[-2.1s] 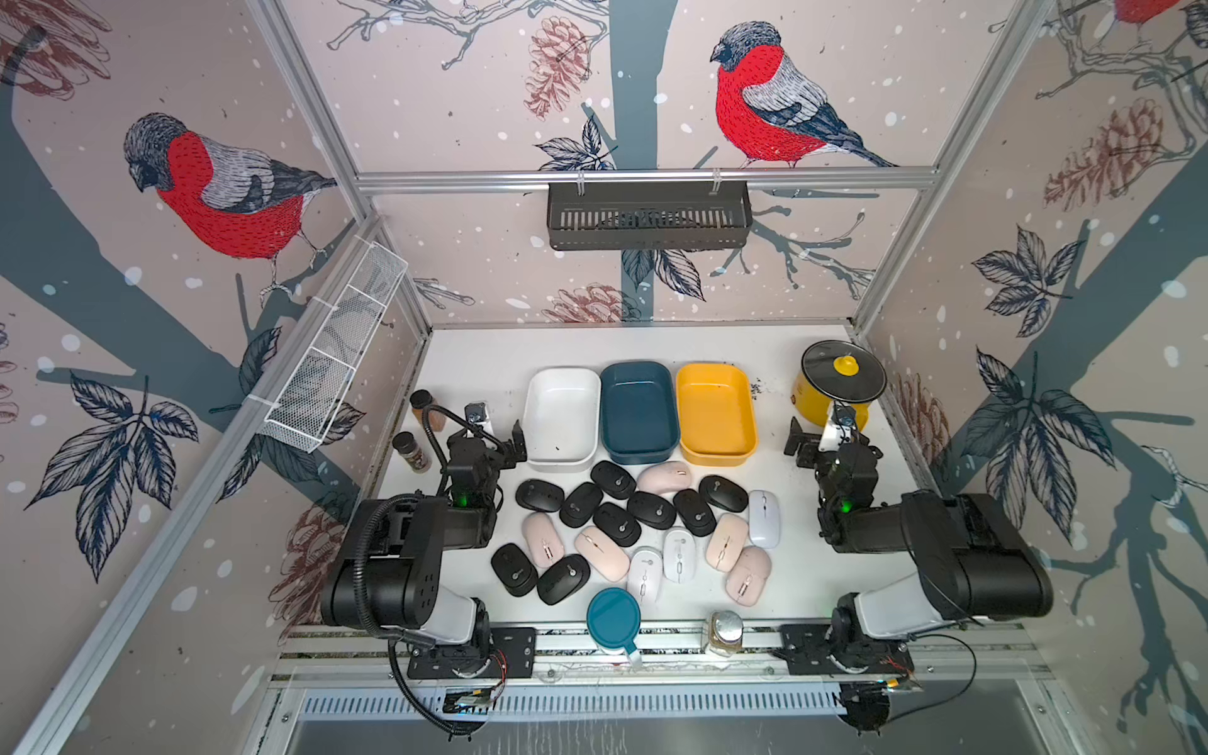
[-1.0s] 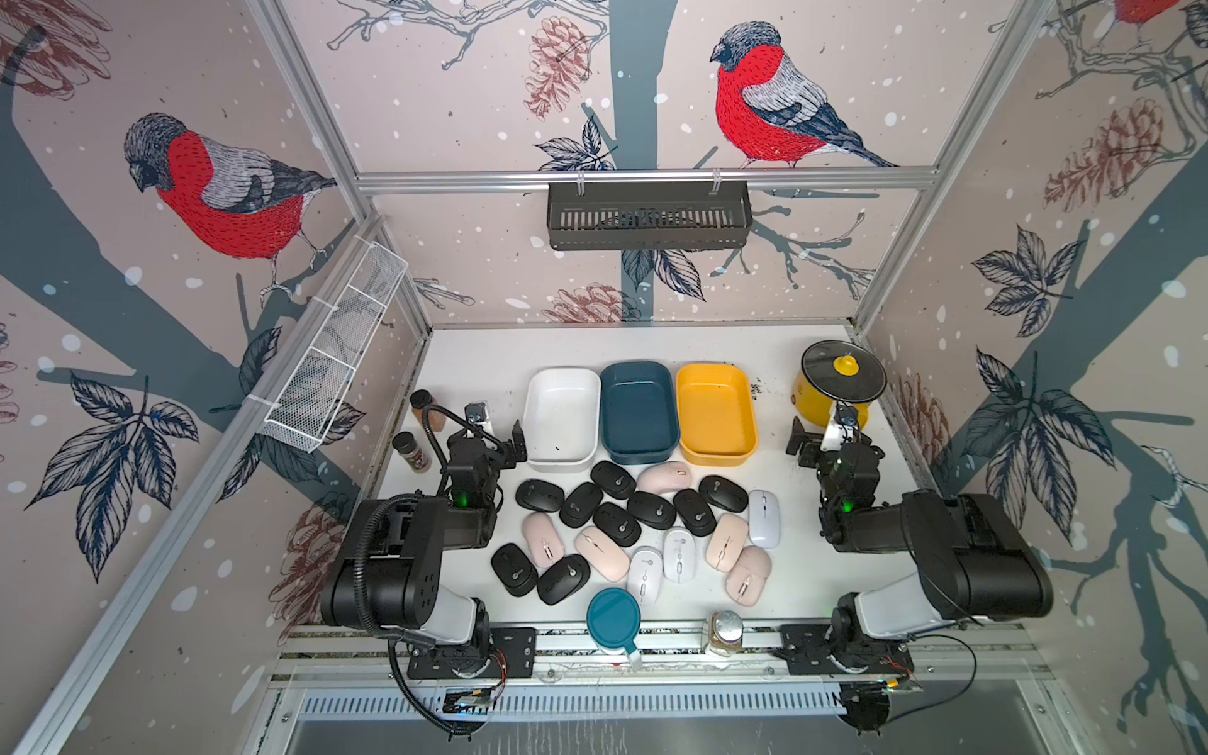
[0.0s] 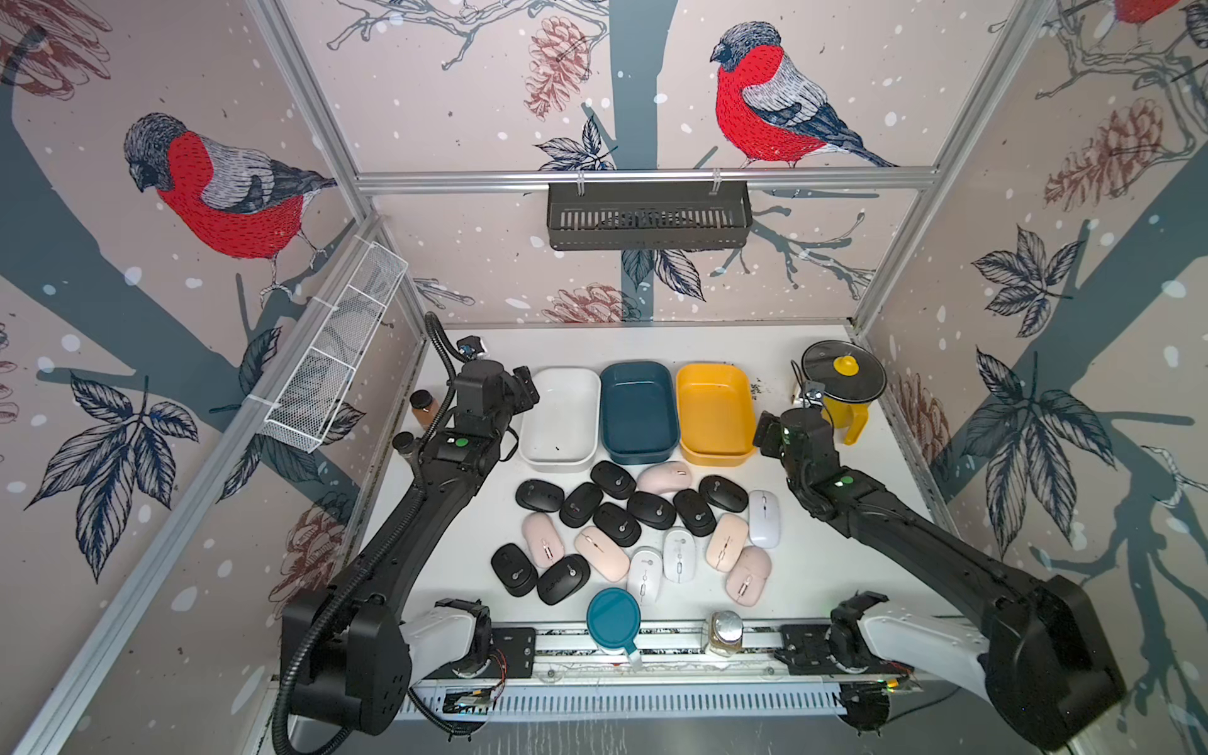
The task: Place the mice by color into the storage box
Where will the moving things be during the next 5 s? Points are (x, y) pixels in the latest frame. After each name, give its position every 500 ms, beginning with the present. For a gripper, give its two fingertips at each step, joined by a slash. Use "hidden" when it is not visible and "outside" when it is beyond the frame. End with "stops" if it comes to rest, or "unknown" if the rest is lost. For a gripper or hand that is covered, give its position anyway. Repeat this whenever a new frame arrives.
white mouse: (764, 517) (764, 517) (764, 517) (764, 517) (764, 517) (764, 517) (776, 500) (783, 474) hidden hidden (740, 408)
robot's left gripper: (494, 380)/(526, 368) (507, 399)/(541, 394) (508, 402)/(541, 396) (509, 404)/(542, 398) (520, 406)/(550, 401) (522, 406)/(552, 402) (522, 406)/(552, 401) (518, 388)/(548, 383) stops
robot's right gripper: (764, 412)/(803, 421) (754, 464)/(790, 475) (747, 491)/(780, 501) (746, 510)/(779, 519) (748, 512)/(777, 518) (750, 508)/(776, 514) (762, 488)/(787, 498) (770, 451)/(795, 461) (762, 428)/(786, 437) (743, 397)/(768, 403) (728, 384)/(753, 389)

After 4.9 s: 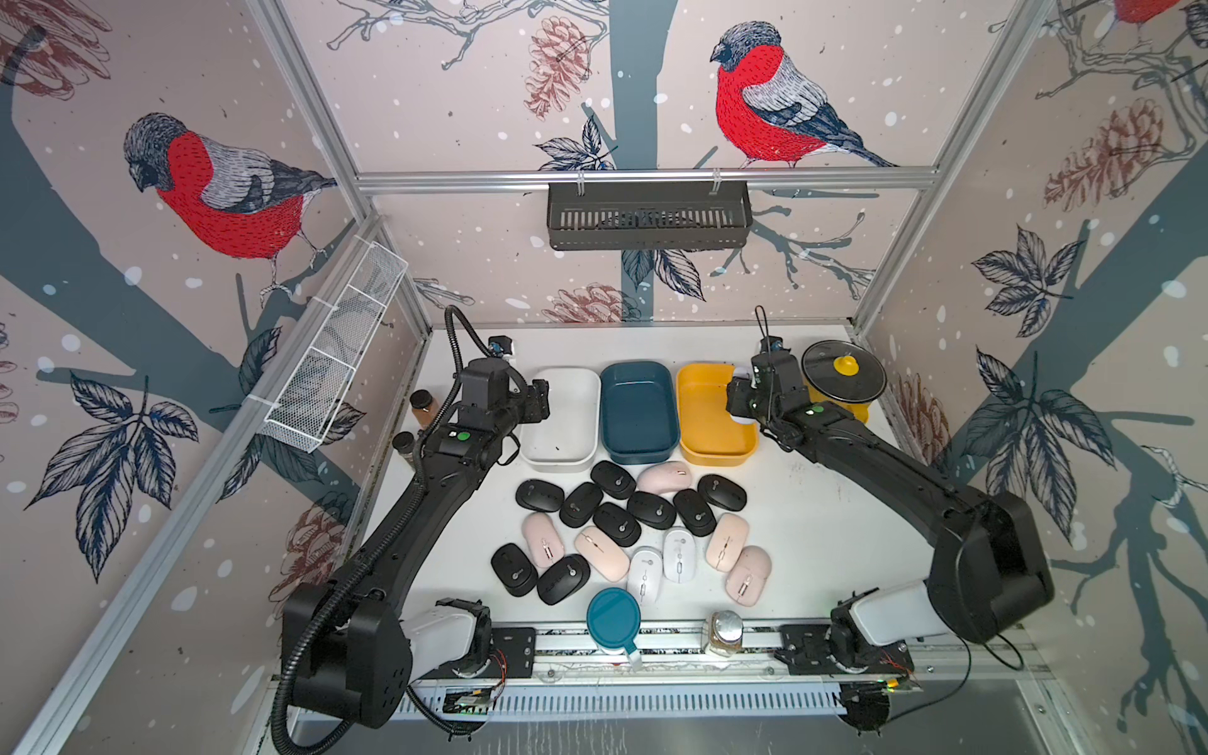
white mouse: (744, 408) (725, 408) (708, 419) (705, 425) stops
robot's right gripper: (730, 386)/(755, 391) (714, 387)/(737, 391) (691, 406)/(714, 407) (689, 414)/(712, 416) (689, 422)/(711, 424) (680, 421)/(715, 426) (685, 396)/(720, 400) (664, 468)/(701, 466) (650, 540)/(689, 538) (655, 545)/(693, 545) (661, 550)/(697, 550)

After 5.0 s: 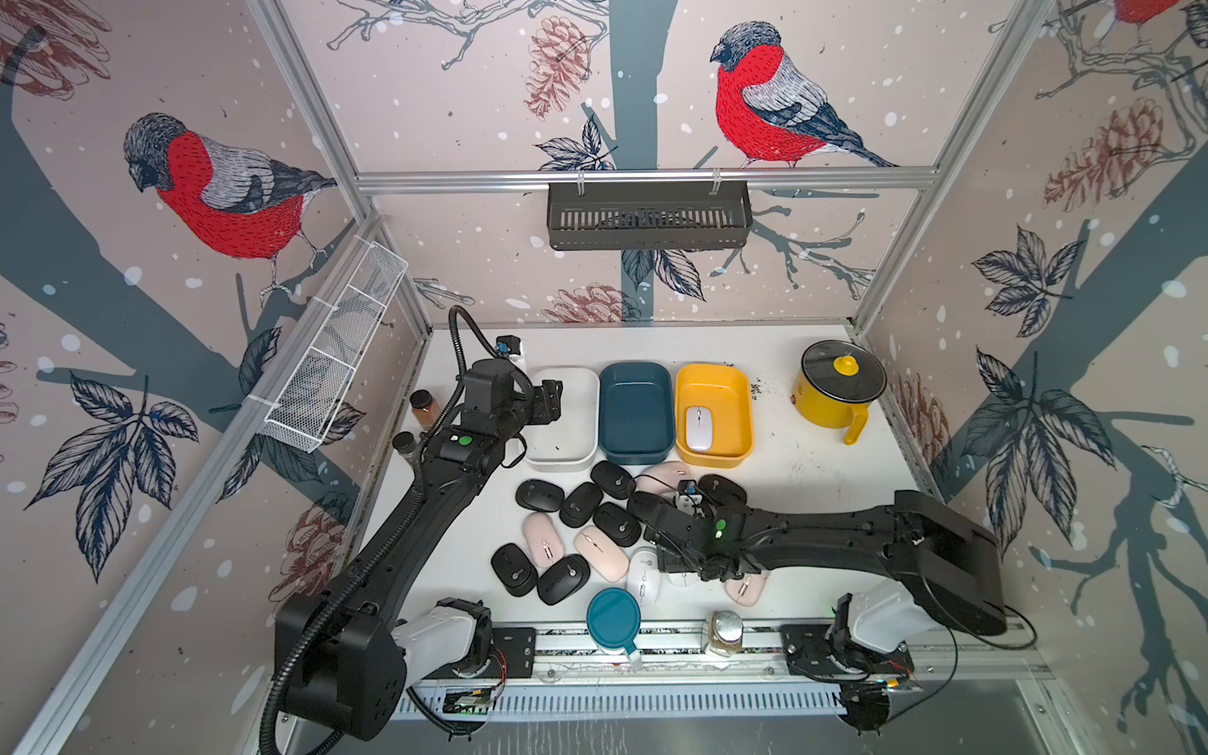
white mouse: (679, 555) (679, 555) (678, 551) (708, 515) (749, 470) (749, 445) (748, 436) (742, 427) (731, 422) stops
robot's left gripper: (529, 384)/(561, 383) (529, 384)/(561, 383) (527, 383)/(559, 382) (528, 384)/(560, 382) (534, 361)/(565, 358) stops
robot's right gripper: (661, 550)/(697, 550) (664, 547)/(695, 547) (659, 539)/(687, 539) (683, 499)/(710, 504) (737, 443)/(762, 453) (733, 422)/(758, 429) (729, 419)/(754, 425) (729, 404)/(753, 410) (720, 406)/(744, 411) (717, 414)/(741, 418) (716, 418)/(740, 422)

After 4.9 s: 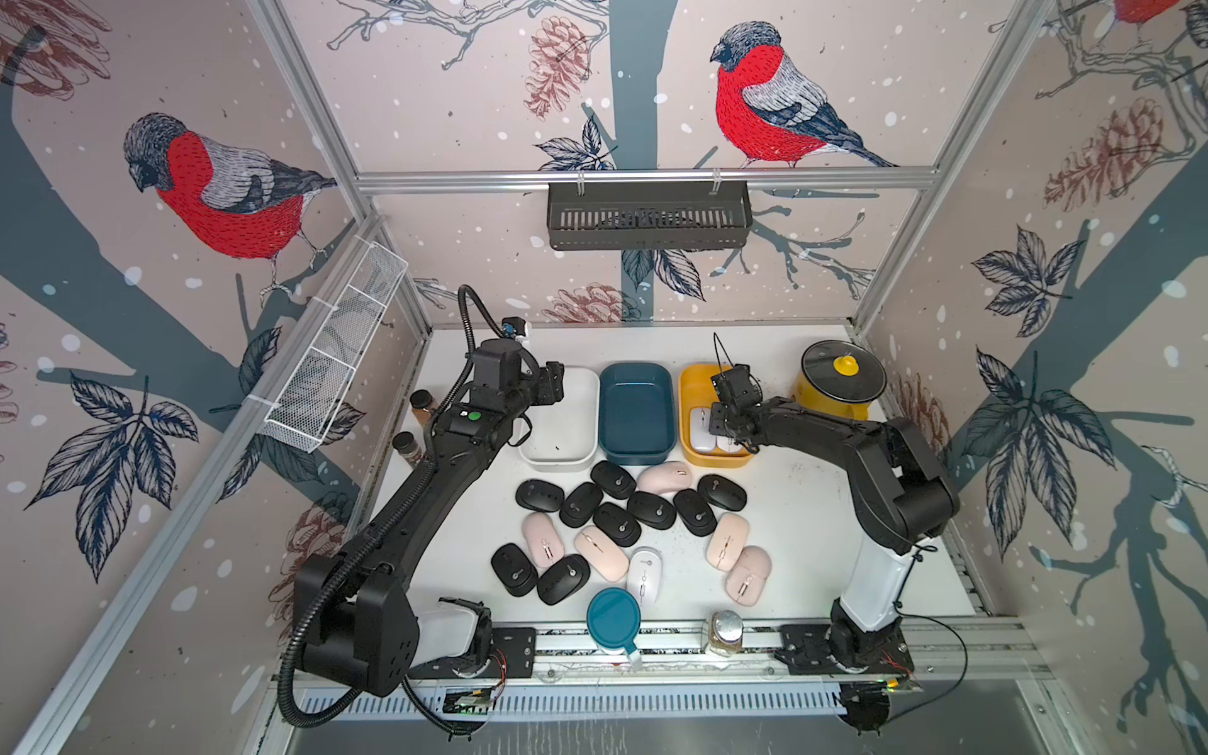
white mouse: (646, 574) (646, 574) (646, 574) (646, 574) (646, 574) (646, 574) (646, 574) (646, 575) (652, 577) (655, 578) (681, 534)
robot's right gripper: (717, 418)/(741, 422) (718, 422)/(743, 425) (717, 422)/(746, 426) (716, 404)/(748, 410) (684, 412)/(718, 413) (633, 517)/(671, 512) (620, 556)/(659, 553) (625, 567)/(662, 565) (637, 566)/(673, 563) (645, 572)/(679, 569) (647, 559)/(675, 558)

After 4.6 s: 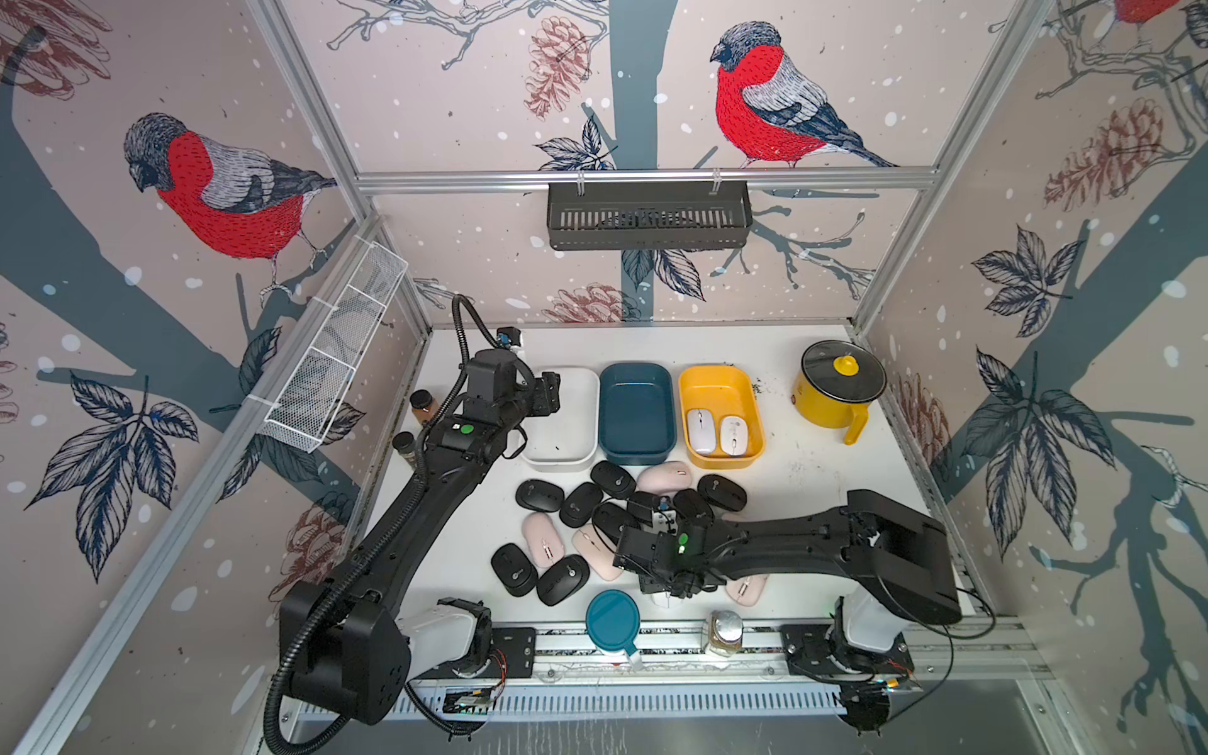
white mouse: (655, 578) (685, 527) (714, 476) (737, 436) (746, 415) (743, 406) (732, 402) (723, 400) stops
robot's left gripper: (525, 377)/(558, 376) (525, 377)/(558, 376) (528, 380)/(561, 379) (533, 383)/(564, 381) (554, 375)/(585, 376) (564, 371)/(596, 375) stops
robot's right gripper: (646, 572)/(679, 569) (648, 551)/(675, 550) (685, 468)/(712, 474) (723, 418)/(748, 425) (734, 399)/(758, 405) (732, 393)/(756, 398) (718, 387)/(741, 389) (710, 388)/(734, 390) (709, 390)/(732, 391) (708, 391)/(733, 392) (703, 374)/(734, 375)

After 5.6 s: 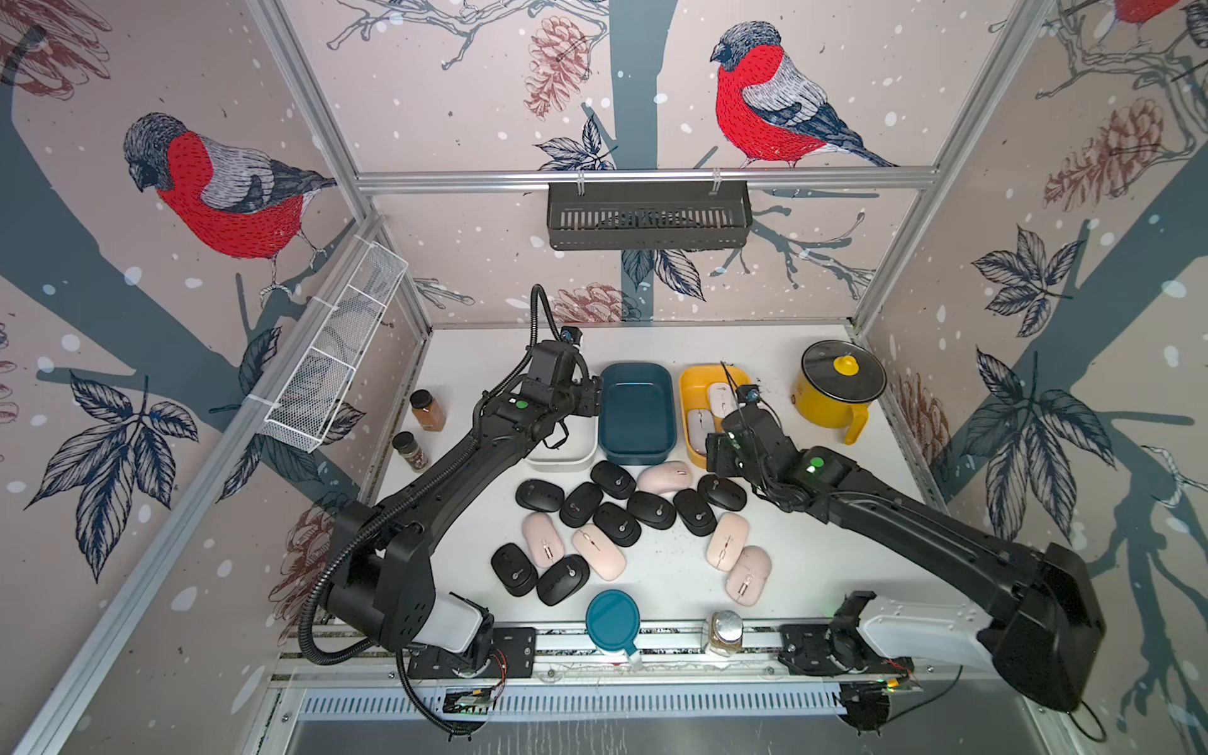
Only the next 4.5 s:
pink mouse: (748, 574) (748, 574) (748, 574) (748, 576) (752, 579) (756, 565) (753, 526) (743, 476) (697, 427) (658, 406)
robot's left gripper: (571, 379)/(602, 384) (577, 384)/(608, 389) (580, 387)/(611, 391) (580, 387)/(611, 392) (580, 387)/(611, 392) (580, 388)/(611, 392) (580, 387)/(611, 392) (576, 385)/(608, 390) (558, 380)/(591, 384) (528, 381)/(563, 382)
robot's right gripper: (706, 438)/(742, 438) (723, 525)/(761, 536) (731, 551)/(768, 569) (736, 565)/(773, 584) (736, 567)/(769, 583) (741, 555)/(767, 569) (742, 517)/(768, 531) (728, 457)/(754, 467) (683, 406)/(708, 410) (635, 392)/(659, 392)

